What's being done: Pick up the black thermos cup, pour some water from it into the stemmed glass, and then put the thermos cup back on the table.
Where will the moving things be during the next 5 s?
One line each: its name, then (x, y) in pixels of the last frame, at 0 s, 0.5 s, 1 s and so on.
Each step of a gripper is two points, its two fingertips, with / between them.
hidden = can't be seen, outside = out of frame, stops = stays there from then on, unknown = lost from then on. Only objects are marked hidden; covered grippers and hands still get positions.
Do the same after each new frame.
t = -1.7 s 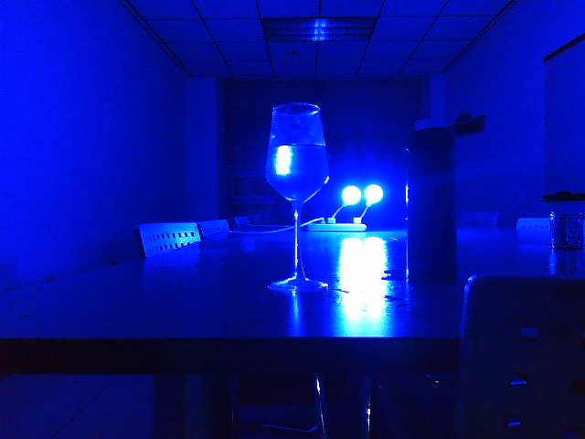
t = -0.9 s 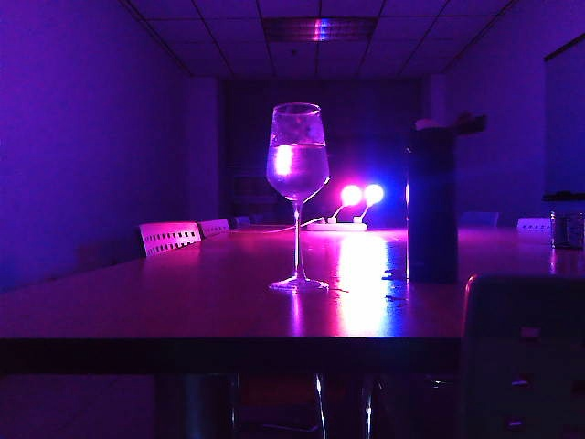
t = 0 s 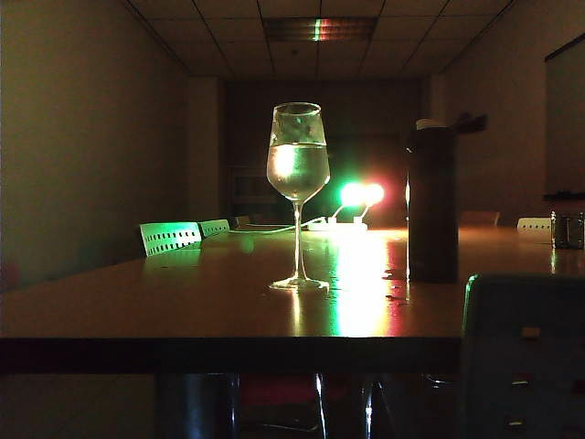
black thermos cup: (432, 203) (432, 203) (432, 203) (432, 203) (432, 203) (431, 202) (433, 202) (433, 181) (420, 118) (404, 77) (391, 95)
robot's left gripper: outside (176, 64)/(226, 22) (212, 87)/(263, 49) (211, 97)/(263, 61) (211, 108)/(264, 73) (211, 114)/(263, 79) (211, 114)/(263, 79) (210, 120)/(263, 86) (210, 123)/(263, 88) (217, 69)/(267, 18) (206, 89)/(260, 53)
robot's right gripper: outside (475, 36)/(535, 46) (433, 140)/(487, 143) (413, 177)/(461, 179) (397, 195)/(444, 197) (402, 184)/(451, 185) (408, 184)/(444, 185) (405, 179)/(440, 181) (408, 76)/(444, 80) (382, 42)/(418, 47) (356, 88)/(389, 84)

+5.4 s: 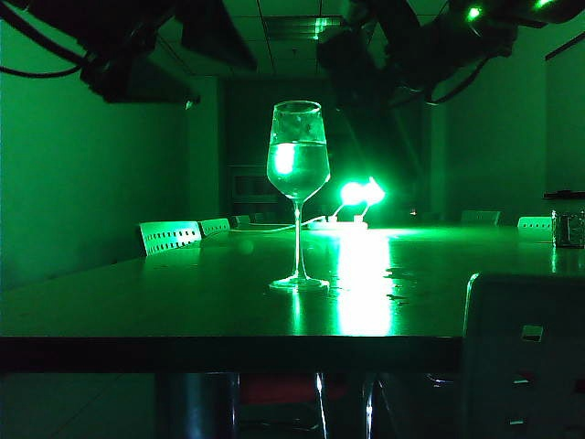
black thermos cup: (372, 113) (375, 114) (374, 121) (375, 117) (375, 109) (374, 101) (374, 96) (376, 89) (376, 79) (376, 74) (377, 71)
robot's left gripper: (202, 98)/(257, 66) (200, 110)/(255, 79) (200, 114)/(254, 87) (200, 114)/(254, 87) (199, 120)/(253, 93) stops
robot's right gripper: (337, 99)/(365, 84) (341, 109)/(365, 86) (338, 117)/(361, 89) (341, 119)/(358, 85) (342, 114)/(357, 77) (339, 109)/(353, 69) (347, 111)/(357, 69) (346, 108)/(354, 64) (349, 99)/(353, 54) (348, 99)/(348, 53) (349, 97)/(347, 50)

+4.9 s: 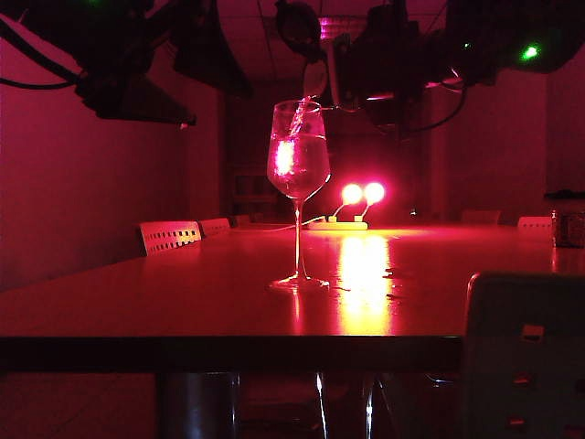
black thermos cup: (377, 71) (377, 70) (377, 70) (377, 70) (376, 82) (375, 102) (401, 96) (450, 154) (444, 195) (447, 198) (450, 201)
robot's right gripper: (349, 97)/(347, 50) (350, 97)/(347, 51) (350, 96)/(347, 50) (350, 96)/(347, 50) (348, 95)/(362, 54) (343, 86)/(373, 65) (376, 76)/(413, 75) (423, 136)/(462, 135) (420, 177)/(458, 174) (421, 182)/(460, 180) (421, 183)/(461, 181)

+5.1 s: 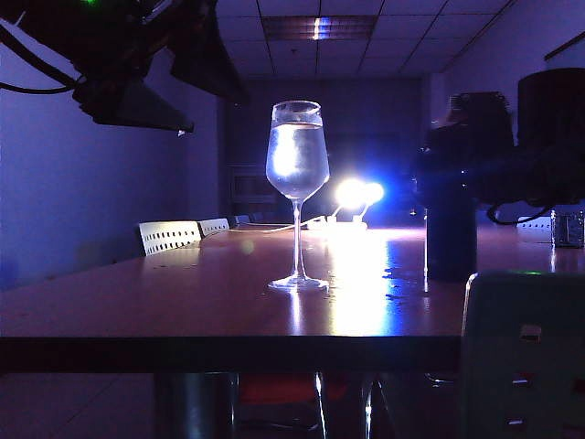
robot's left gripper: (196, 128)/(252, 101) (196, 126)/(251, 99) (149, 19)/outside outside outside outside/(47, 112) (6, 216)/(8, 215) (2, 209)/(5, 208) outside outside outside
robot's right gripper: (412, 184)/(468, 182) (425, 181)/(481, 179) (476, 71)/(542, 73) outside outside outside outside outside outside outside outside

